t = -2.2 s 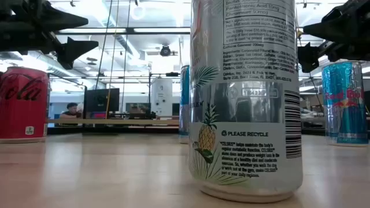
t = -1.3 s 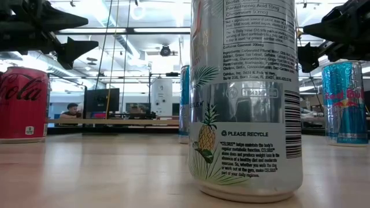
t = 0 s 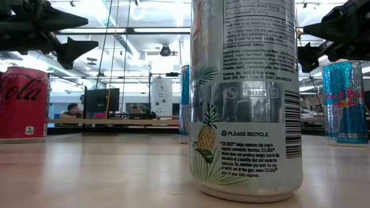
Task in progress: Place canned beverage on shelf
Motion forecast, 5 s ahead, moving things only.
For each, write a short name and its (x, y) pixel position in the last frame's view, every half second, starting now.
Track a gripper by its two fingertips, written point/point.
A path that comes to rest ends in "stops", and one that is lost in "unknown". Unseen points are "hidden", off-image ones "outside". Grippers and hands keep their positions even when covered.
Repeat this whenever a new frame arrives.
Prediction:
robot's left gripper: (99, 45)/(89, 23) (99, 44)/(89, 23) (99, 40)/(89, 18) (97, 25)/outside (97, 28)/(86, 7) (98, 31)/(91, 14) (98, 34)/(94, 22) stops

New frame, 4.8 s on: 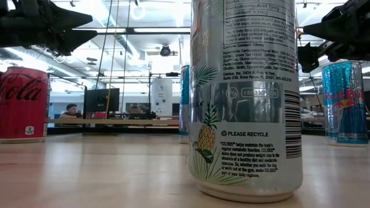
robot's left gripper: (98, 34)/(93, 20) (100, 48)/(95, 35) (99, 38)/(94, 21) (114, 8)/outside (156, 3)/outside (187, 17)/(194, 9) (205, 46)/(211, 42) (212, 55)/(219, 52) (213, 76)/(220, 73) (213, 82)/(221, 78) (213, 84)/(221, 80)

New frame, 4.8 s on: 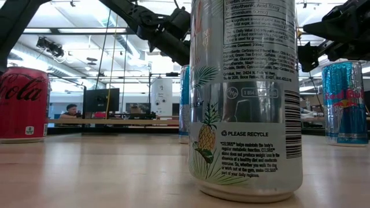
white Celsius Arctic can: hidden hidden hidden hidden hidden hidden (186, 41) (165, 53) (145, 66) (126, 76) (116, 87)
robot's left gripper: (214, 84)/(221, 79) (213, 85)/(220, 82) (213, 86)/(219, 84) (214, 85)/(220, 83) (218, 60)/(223, 56) (206, 25)/(211, 19) (178, 22)/(184, 17) (156, 35)/(162, 31) (149, 50)/(154, 47) (131, 59)/(136, 56) (119, 68)/(126, 67)

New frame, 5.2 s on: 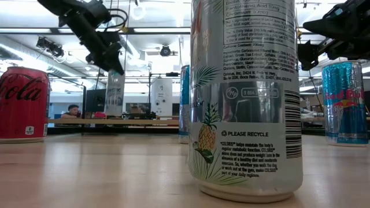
robot's left gripper: (115, 73)/(123, 73) (115, 73)/(122, 73) (115, 77)/(123, 77) (117, 75)/(125, 75) (123, 67)/(132, 65) (143, 57)/(150, 52) (145, 35)/(150, 27) (133, 30)/(136, 21) (128, 47)/(135, 43) (121, 64)/(132, 61) (117, 60)/(128, 58)
robot's right gripper: (302, 27)/(282, 48) (302, 27)/(282, 48) (302, 27)/(282, 48) (302, 27)/(282, 48) (302, 27)/(282, 48) (302, 27)/(282, 48) (302, 28)/(282, 48) (303, 20)/(282, 42) (303, 8)/(283, 30) (302, 9)/(283, 30) (301, 14)/(282, 35)

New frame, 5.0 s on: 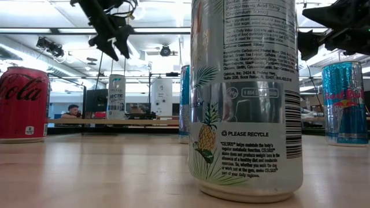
white Celsius Arctic can: (116, 97) (116, 97) (116, 97) (116, 97) (116, 97) (116, 97) (117, 97) (105, 95) (100, 95) (96, 98) (96, 98)
robot's left gripper: (117, 60)/(128, 58) (120, 72)/(131, 71) (112, 75)/(123, 75) (113, 75)/(124, 75) (116, 75)/(126, 74) (114, 80)/(124, 78) (113, 84)/(123, 83) (105, 81)/(113, 80) (98, 80)/(108, 80) (94, 84)/(104, 83) (94, 84)/(105, 83)
robot's right gripper: (301, 14)/(282, 35) (300, 19)/(281, 39) (300, 19)/(281, 40) (300, 19)/(281, 40) (300, 19)/(281, 40) (300, 19)/(281, 40) (300, 20)/(281, 41) (300, 25)/(281, 47) (300, 25)/(281, 47) (300, 26)/(281, 47) (300, 30)/(281, 50)

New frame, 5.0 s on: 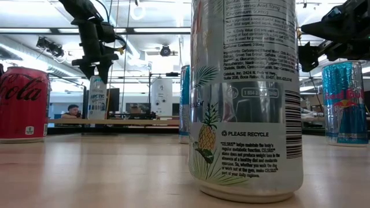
robot's left gripper: (94, 84)/(105, 83) (94, 84)/(105, 83) (93, 84)/(105, 83) (93, 84)/(105, 82) (95, 76)/(106, 75) (99, 67)/(110, 66) (116, 43)/(125, 38) (124, 19)/(129, 8) (133, 23)/(135, 10) (129, 24)/(129, 9) (126, 9)/outside
robot's right gripper: (300, 30)/(281, 50) (300, 30)/(281, 50) (300, 30)/(281, 50) (300, 30)/(281, 50) (300, 30)/(281, 50) (300, 15)/(281, 37) (299, 6)/(282, 31) outside/(289, 12) outside/(280, 11) outside/(254, 18) (236, 25)/(227, 46)

